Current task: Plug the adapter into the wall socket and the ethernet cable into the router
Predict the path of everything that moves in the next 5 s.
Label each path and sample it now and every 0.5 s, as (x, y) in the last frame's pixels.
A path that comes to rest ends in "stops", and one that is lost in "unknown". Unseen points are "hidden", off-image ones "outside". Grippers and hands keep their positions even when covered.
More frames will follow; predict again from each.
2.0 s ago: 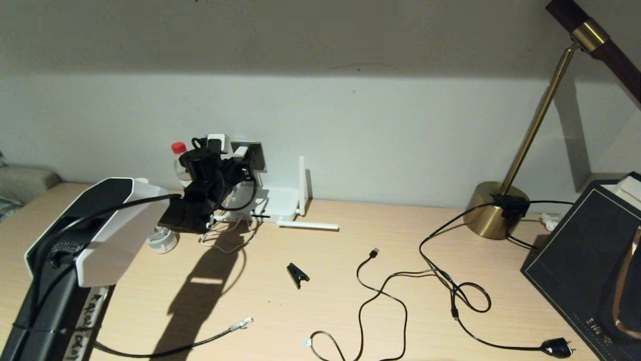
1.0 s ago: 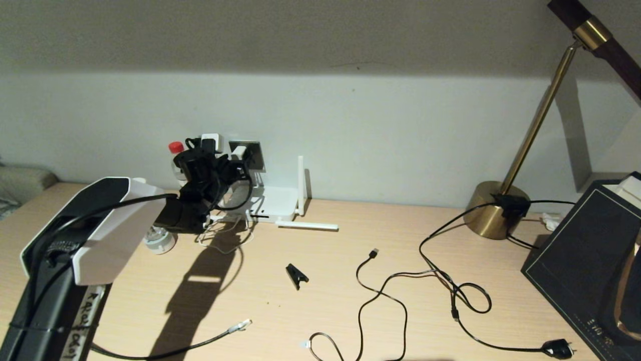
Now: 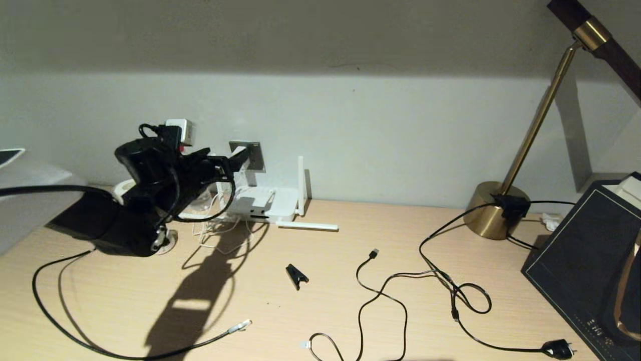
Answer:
black ethernet cable: (100, 347) (100, 347) (100, 347) (100, 347) (100, 347) (100, 347) (100, 347) (100, 347) (101, 344) (105, 333) (114, 314)
robot's left gripper: (223, 152) (215, 134) (173, 344) outside (208, 357) (224, 336) (223, 328) (226, 322) (227, 322) (236, 322) (238, 293)

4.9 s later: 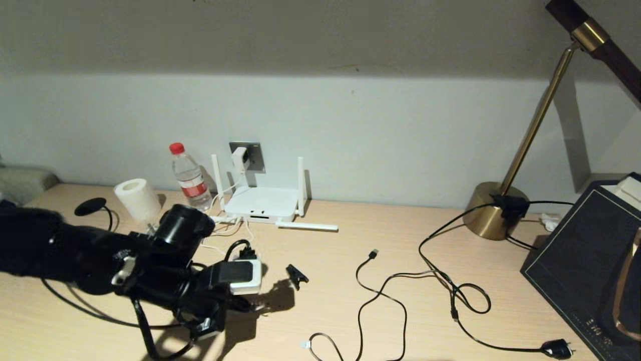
black ethernet cable: (112, 319) (126, 282) (137, 271) (149, 267) (160, 263) (182, 256) (196, 250) (198, 245) (199, 241) stops
robot's left gripper: (237, 300) (232, 244) (232, 239) (233, 230) (256, 212) (274, 210) (329, 203) stops
robot's right gripper: outside outside outside outside (467, 232) (389, 221) (380, 217) (375, 208) (374, 211) (368, 214) (365, 214)

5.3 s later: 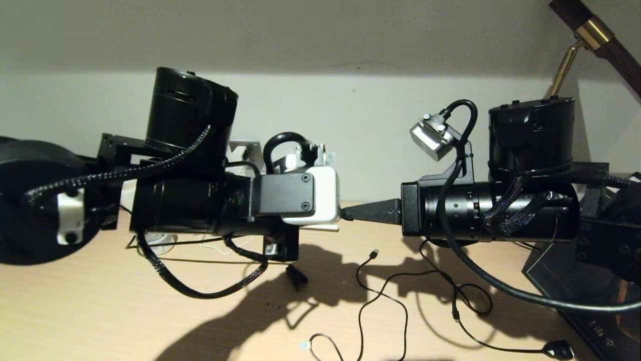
black ethernet cable: (198, 241) (197, 241) (199, 237) (208, 224) (217, 210) (221, 204) (224, 201) stops
robot's left gripper: (328, 210) (329, 209) (312, 205) (332, 173) (360, 145) (355, 136) (356, 133) (358, 134) (360, 136) (362, 138) (363, 142)
robot's right gripper: (362, 215) (362, 217) (369, 203) (384, 164) (405, 145) (409, 137) (416, 134) (416, 135) (413, 138) stops

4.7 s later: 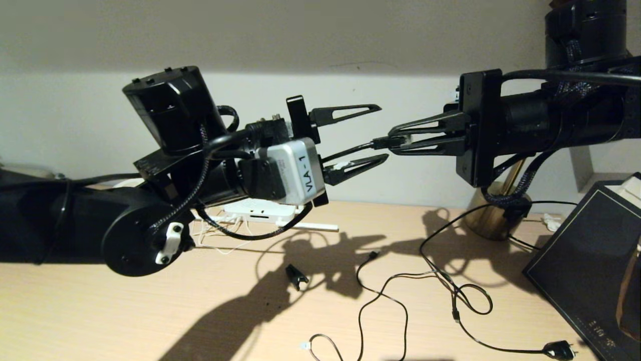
black ethernet cable: (225, 201) (225, 201) (225, 201) (196, 230) (160, 259) (149, 296) (141, 297) (129, 305) (132, 323) (135, 340) (135, 329)
robot's left gripper: (362, 139) (363, 142) (364, 143) (334, 169) (241, 195) (212, 230) (211, 255) (203, 259) (199, 274) (232, 254) (237, 237)
robot's right gripper: (412, 139) (411, 139) (412, 140) (482, 104) outside outside outside outside outside outside outside

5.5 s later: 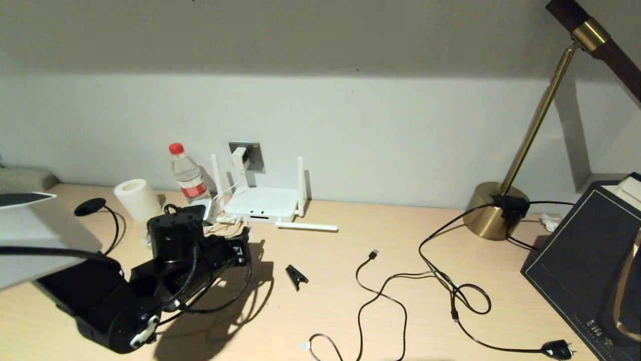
black ethernet cable: (135, 319) (126, 314) (116, 309) (117, 306) (117, 305) (114, 306) (115, 305) (119, 303) (124, 301) stops
robot's left gripper: (238, 237) (237, 235) (241, 228) (244, 226) (242, 225) (237, 226) (237, 227) (241, 225) stops

